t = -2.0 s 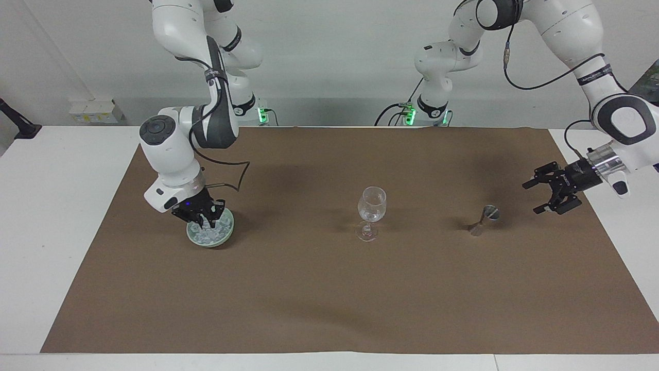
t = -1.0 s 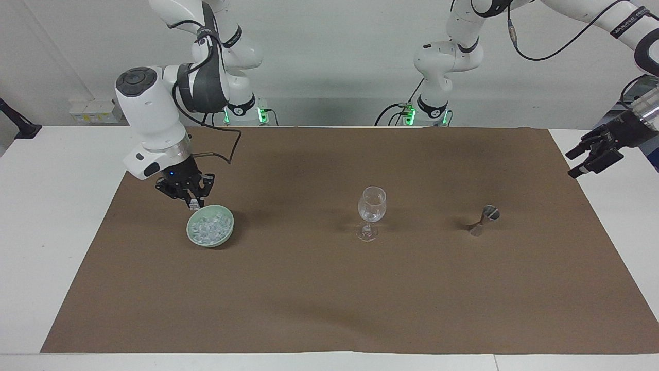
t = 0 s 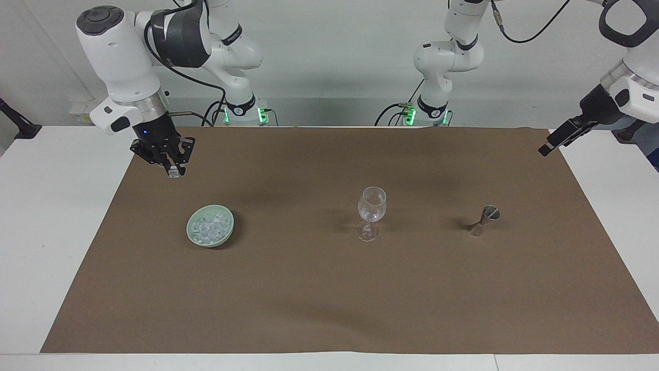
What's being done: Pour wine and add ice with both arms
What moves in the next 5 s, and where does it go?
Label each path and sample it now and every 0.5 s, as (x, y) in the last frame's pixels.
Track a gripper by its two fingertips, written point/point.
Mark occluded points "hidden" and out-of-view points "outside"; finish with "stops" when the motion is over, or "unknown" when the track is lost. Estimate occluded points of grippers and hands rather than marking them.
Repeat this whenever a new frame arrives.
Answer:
clear ice cube: (174, 172) (183, 171) (220, 168) (260, 167) (299, 165) (325, 165) (345, 169) (358, 174) (365, 179) (370, 184) (375, 185)
robot's left gripper: (544, 152)/(563, 143) (522, 131)/(551, 126) (511, 124)/(541, 119) (501, 126)/(533, 121) (503, 124)/(534, 119) (504, 122)/(536, 118) (504, 122)/(536, 118) (503, 120)/(538, 119) (506, 118)/(541, 119) stops
robot's right gripper: (172, 173)/(182, 173) (180, 172)/(190, 171) (216, 169)/(226, 168) (258, 169)/(268, 169) (297, 167)/(307, 166) (325, 164)/(334, 164) (340, 170)/(349, 169) (353, 175)/(362, 174) (360, 180)/(369, 179) (367, 187)/(375, 186) (370, 187)/(379, 186)

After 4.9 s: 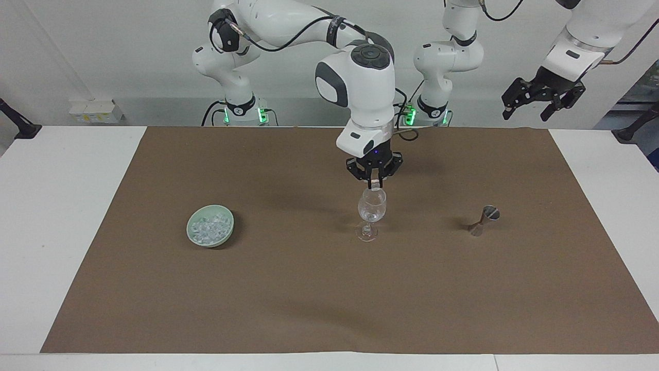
clear ice cube: (375, 184) (376, 188) (375, 191) (375, 191) (375, 191) (374, 198) (372, 213) stops
robot's right gripper: (371, 187)/(379, 186) (371, 190)/(380, 189) (371, 192)/(379, 191) (370, 193)/(379, 192) (370, 193)/(379, 192) (370, 193)/(379, 192) (366, 193)/(383, 191) (361, 192)/(388, 189) (355, 187)/(389, 183) (329, 176)/(364, 173) (304, 171)/(341, 170)

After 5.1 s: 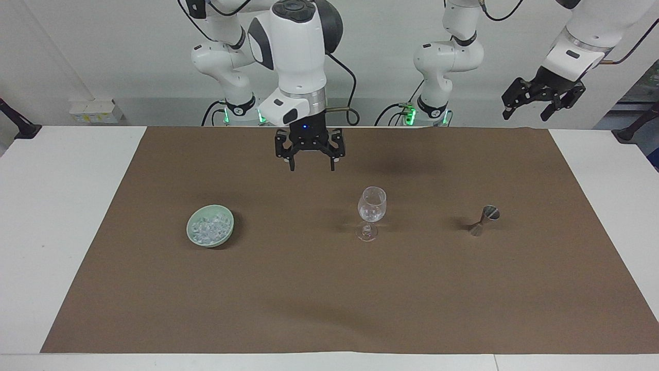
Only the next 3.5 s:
robot's right gripper: (295, 169)/(332, 168) (254, 156)/(290, 158) (218, 151)/(254, 155) (191, 149)/(227, 154) (172, 149)/(208, 154) (165, 132)/(201, 138) (162, 117)/(199, 123) (159, 115)/(195, 121)

